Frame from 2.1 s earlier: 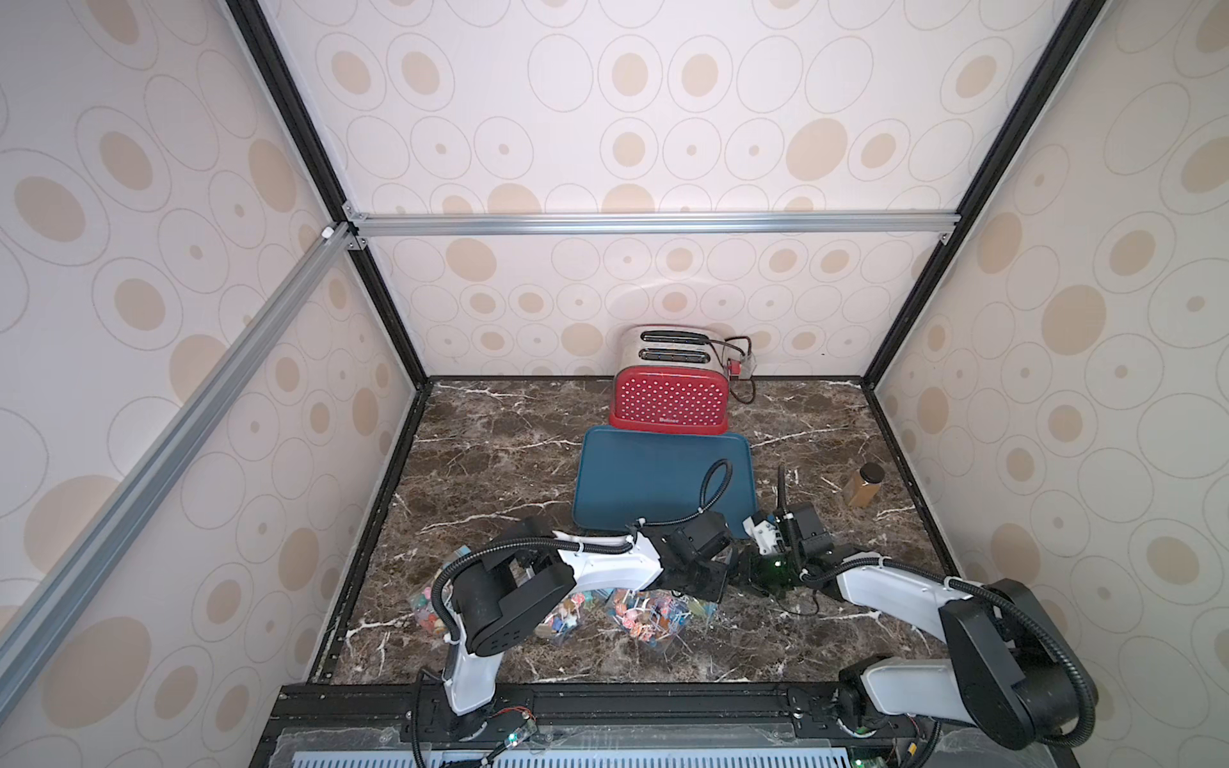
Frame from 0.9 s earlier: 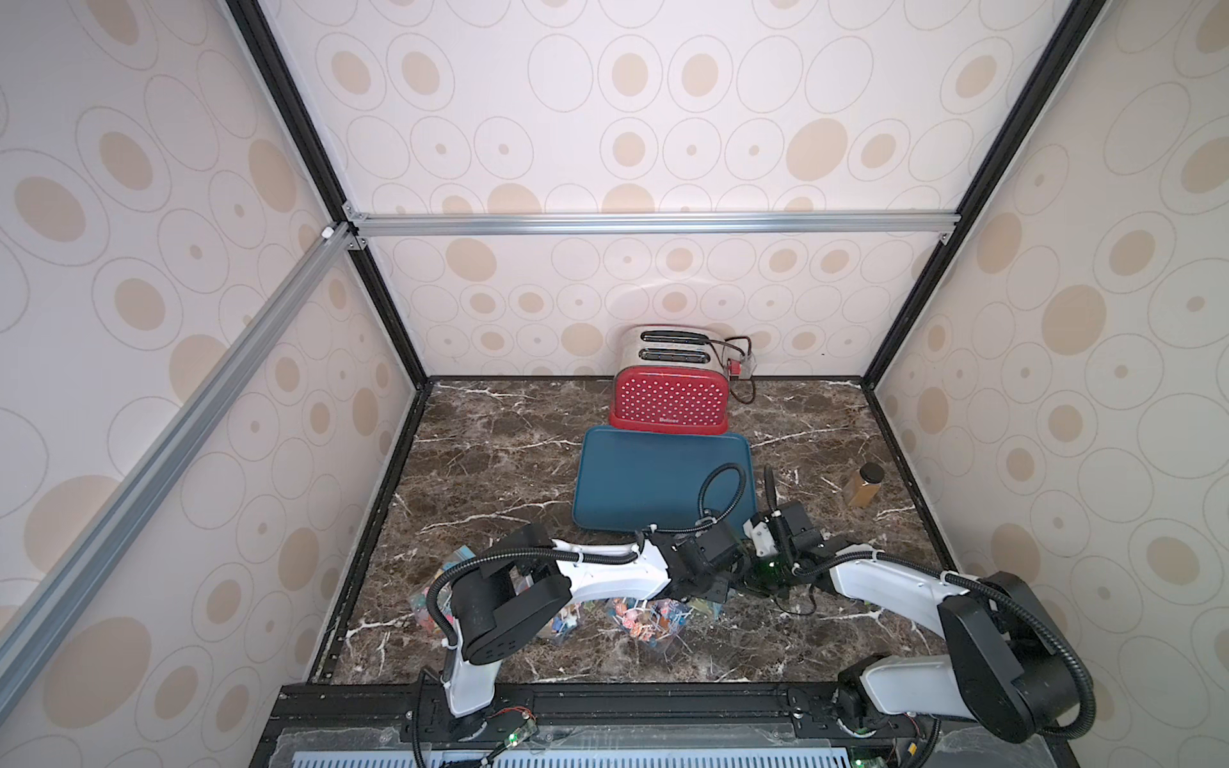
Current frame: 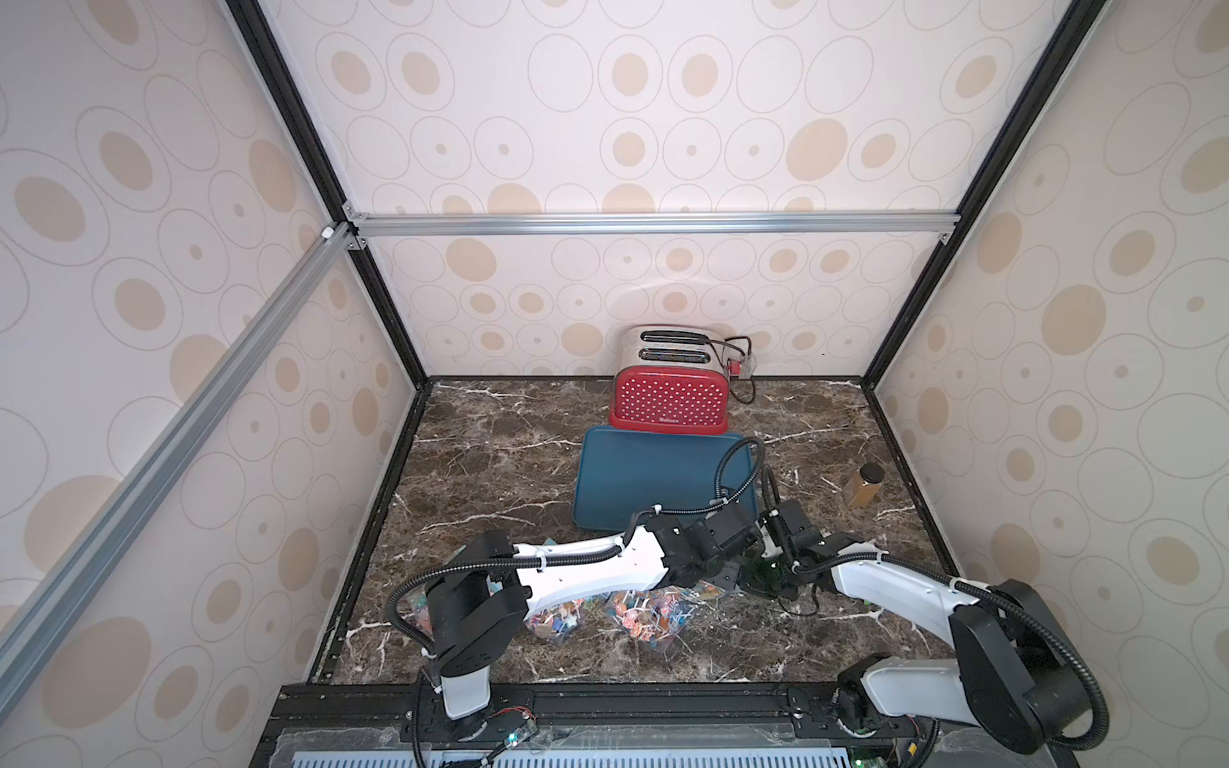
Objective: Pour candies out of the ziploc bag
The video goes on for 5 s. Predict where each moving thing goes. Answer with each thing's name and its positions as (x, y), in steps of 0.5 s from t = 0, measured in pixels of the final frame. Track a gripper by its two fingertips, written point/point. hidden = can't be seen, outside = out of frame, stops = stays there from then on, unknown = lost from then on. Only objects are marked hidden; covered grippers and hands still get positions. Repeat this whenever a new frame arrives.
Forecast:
clear ziploc bag with blue seal: (710, 576) (714, 576) (722, 586) (721, 587) (719, 588) (717, 583) (711, 550) (704, 518) (690, 488) (677, 489) (663, 489)
colorful candies: (703, 574) (705, 574) (707, 578) (706, 577) (705, 577) (703, 571) (697, 545) (691, 518) (677, 492) (666, 492) (655, 493)
left gripper: (730, 582)/(735, 574) (734, 584)/(739, 576) (741, 582)/(749, 572) (723, 572)/(732, 563) (706, 563)/(716, 553) (688, 550)/(699, 541) (670, 528)/(677, 517) (652, 506)/(655, 493) (630, 482)/(630, 470) (636, 481)/(636, 469) (642, 480)/(642, 467)
right gripper: (739, 584)/(739, 576) (749, 586)/(749, 578) (761, 582)/(761, 574) (756, 589)/(754, 580) (751, 595)/(748, 585) (743, 592)/(740, 581) (726, 548)/(722, 539) (708, 504)/(704, 497) (685, 465)/(681, 460) (680, 475)/(676, 470) (675, 486)/(671, 480)

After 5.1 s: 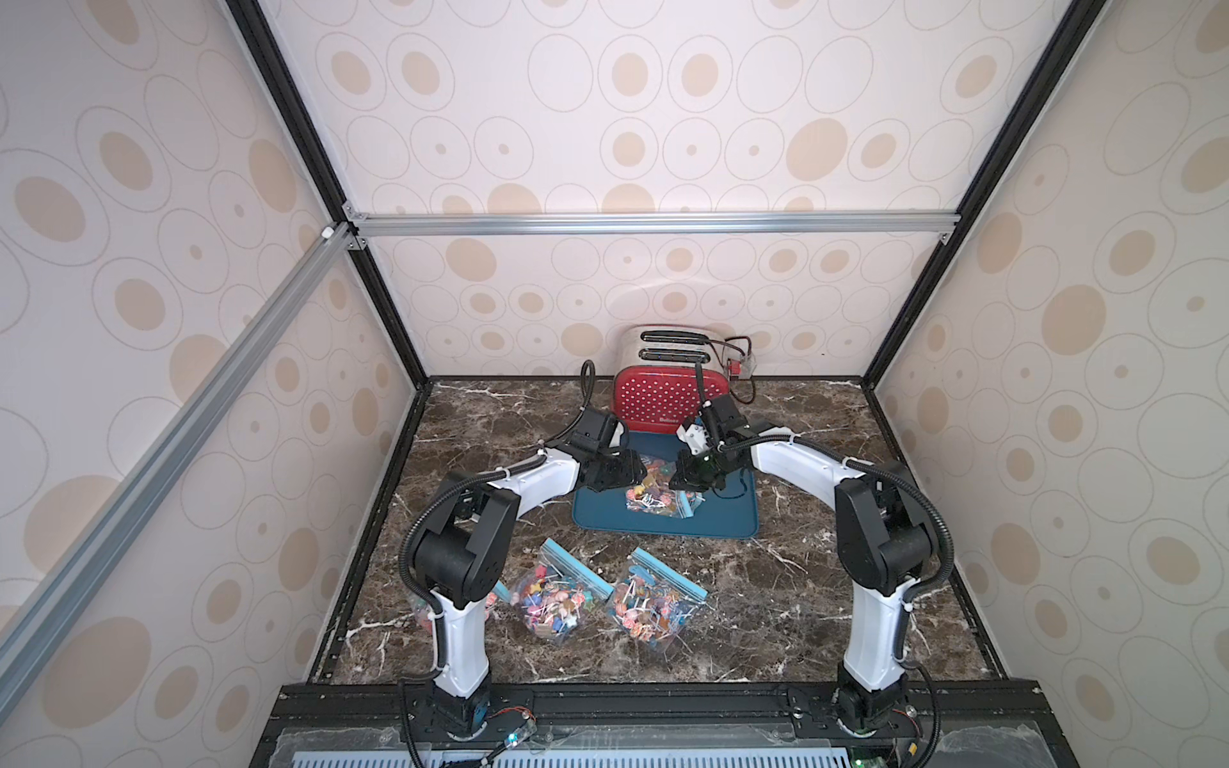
left gripper: (643, 480)/(643, 467) (640, 481)/(640, 468) (638, 478)/(638, 468) (638, 468)/(638, 460) (639, 457)/(639, 451) (642, 465)/(642, 456) (643, 478)/(643, 465) (638, 482)/(638, 467) (640, 479)/(640, 468) (636, 471)/(636, 463) (638, 456)/(638, 450)

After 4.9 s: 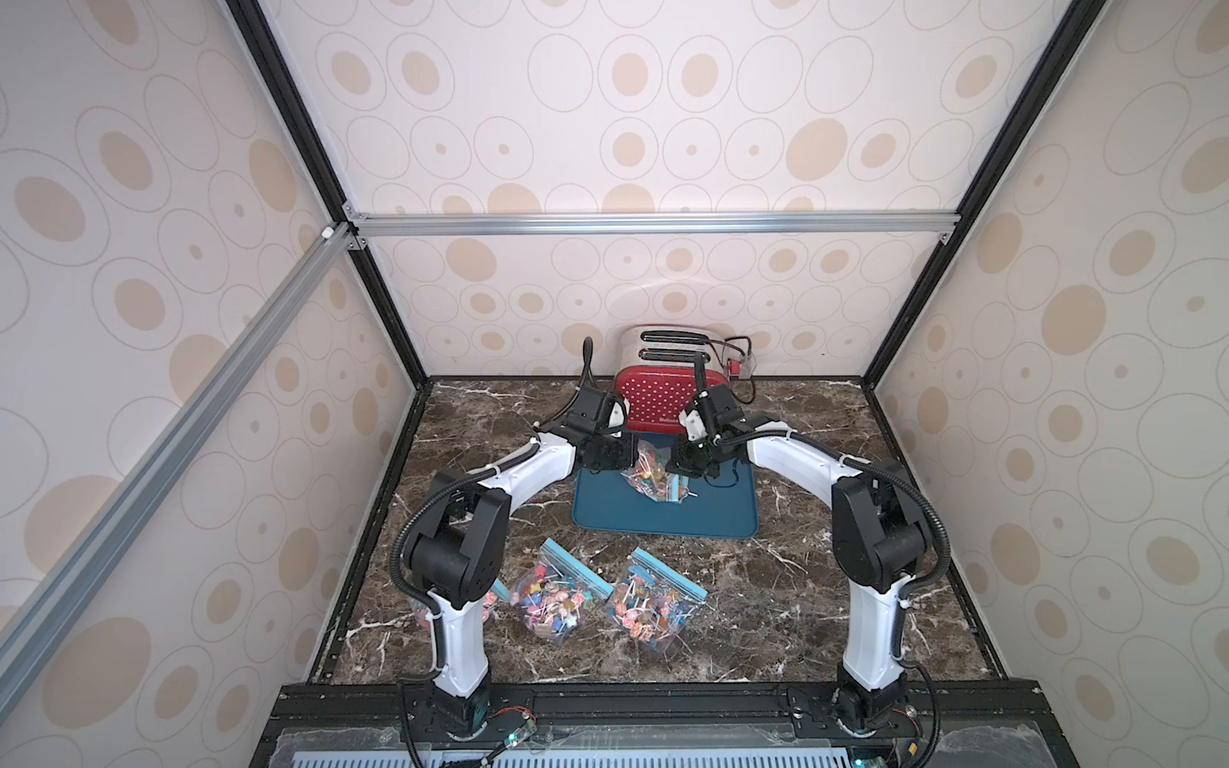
clear ziploc bag with blue seal: (657, 474) (654, 473) (648, 474) (632, 464) (573, 427) (531, 435) (522, 444) (515, 451) stops
left gripper: (638, 457)/(638, 451) (638, 450)/(638, 444) (641, 442)/(641, 437) (636, 436)/(636, 430) (579, 411)/(579, 405) (543, 418)/(548, 410) (541, 469)/(552, 461) (559, 532)/(574, 524) (637, 622)/(652, 613) (642, 612)/(653, 604) (634, 589)/(644, 582)
right gripper: (668, 472)/(664, 467) (669, 471)/(665, 464) (667, 473)/(663, 462) (678, 475)/(674, 460) (684, 493)/(680, 480) (688, 520)/(686, 507) (693, 551)/(689, 537) (700, 577)/(695, 561) (714, 581)/(710, 565) stops

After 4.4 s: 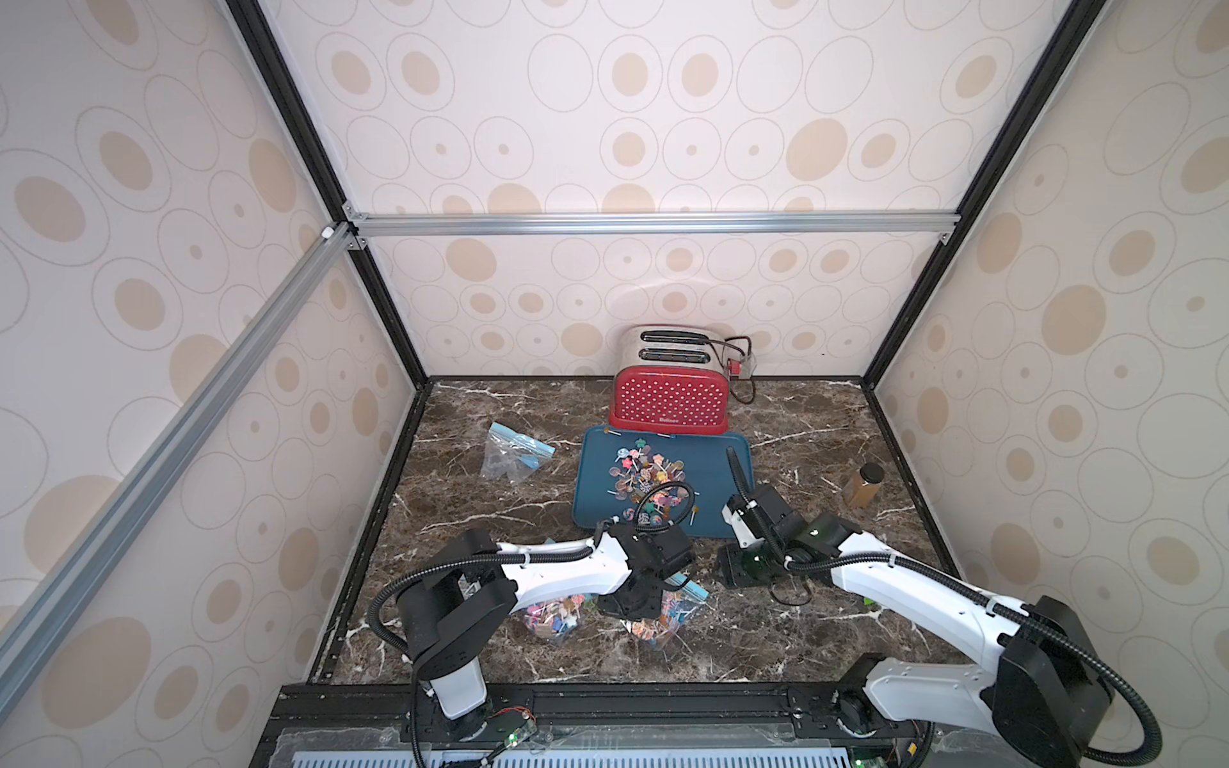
left gripper: (643, 616)/(655, 609) (635, 594)/(646, 587) (628, 571)/(637, 565) (671, 589)/(683, 584) (683, 594)/(697, 593) (681, 593)/(694, 593) (678, 593)/(691, 593) (677, 593)/(690, 593) (673, 593)/(686, 593) stops
right gripper: (720, 584)/(716, 568) (718, 580)/(715, 565) (715, 577)/(713, 561) (744, 558)/(742, 542) (763, 562)/(761, 547) stops

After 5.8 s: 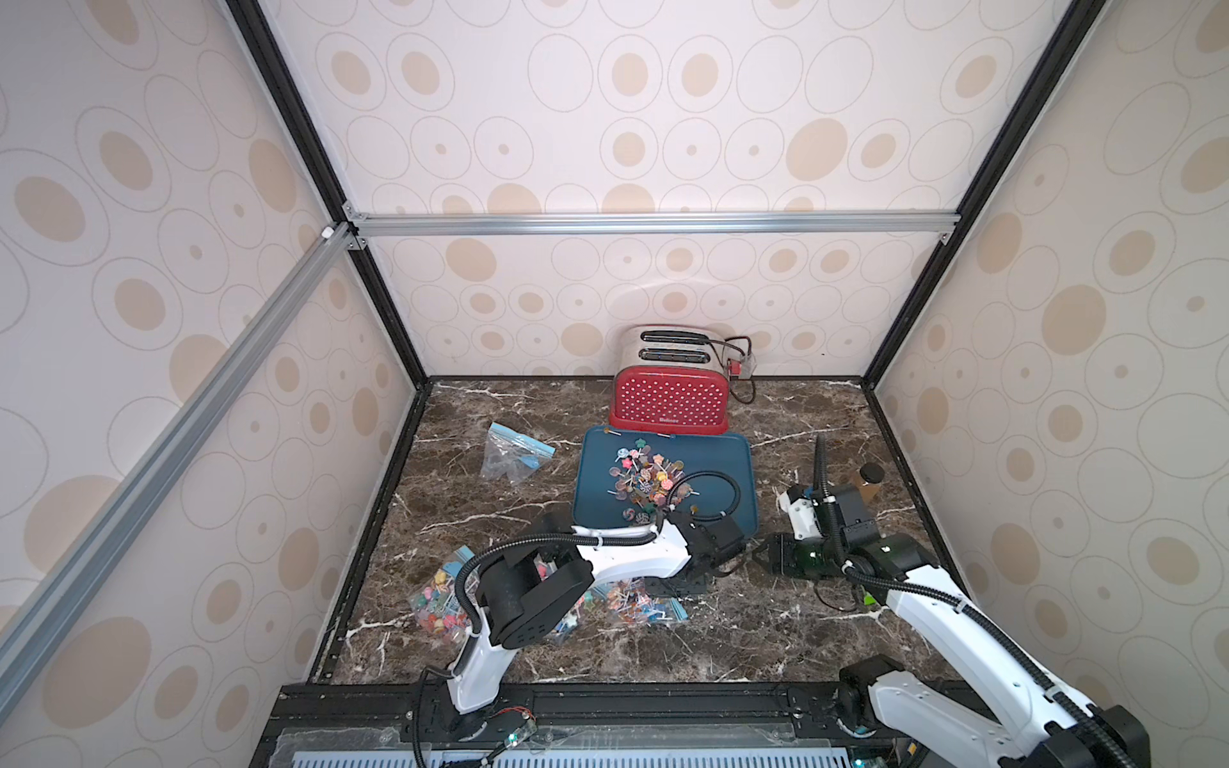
left gripper: (659, 595)/(672, 595) (667, 607)/(677, 601) (678, 617)/(686, 606) (680, 615)/(688, 604) (683, 611)/(692, 602) (682, 612)/(693, 607) (679, 614)/(691, 611) (678, 614)/(689, 612) (676, 614)/(688, 612) (682, 617)/(692, 612) (688, 620)/(697, 612)
right gripper: (755, 563)/(753, 549) (728, 570)/(725, 556) (699, 579)/(696, 566) (695, 584)/(691, 571) (714, 579)/(711, 564) (741, 571)/(739, 555) (752, 569)/(750, 554) (753, 571)/(751, 555) (754, 572)/(752, 557) (739, 577)/(736, 562) (721, 583)/(717, 568)

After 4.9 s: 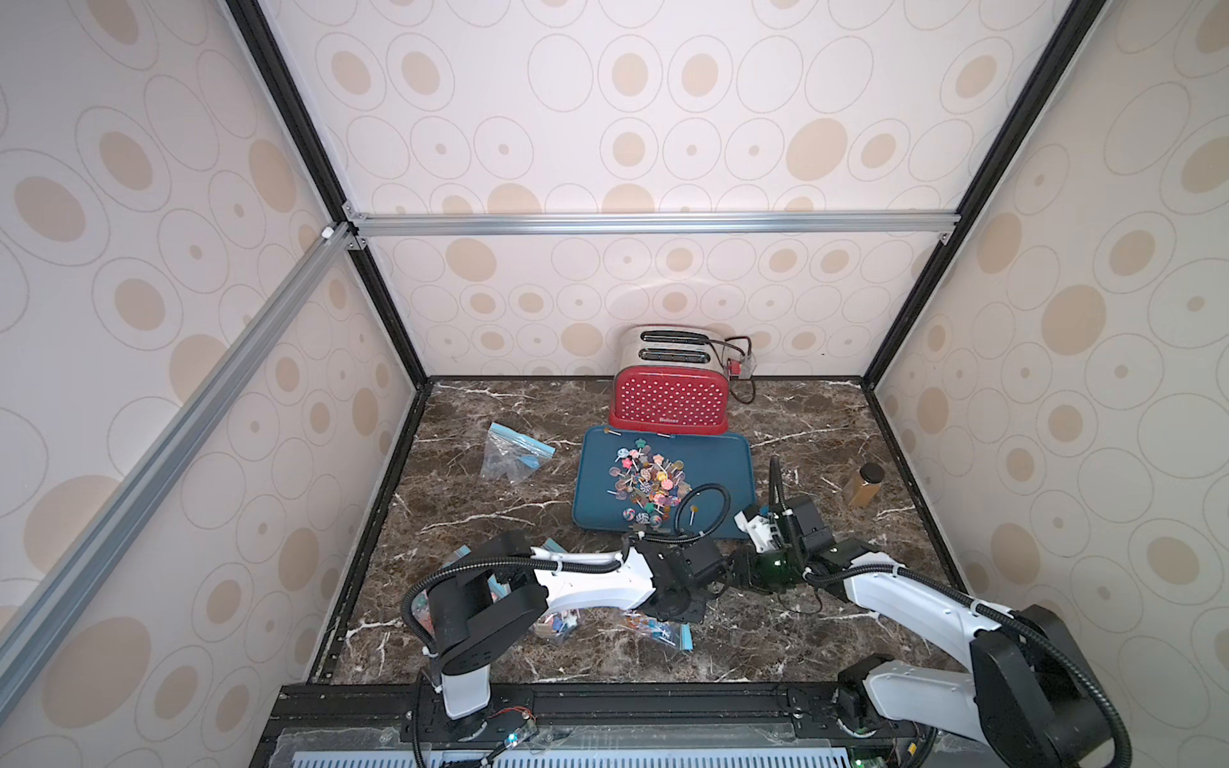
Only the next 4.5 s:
right gripper: (724, 582)/(720, 566) (710, 587)/(706, 574) (704, 587)/(700, 574) (702, 583)/(698, 571) (699, 581)/(696, 570) stops

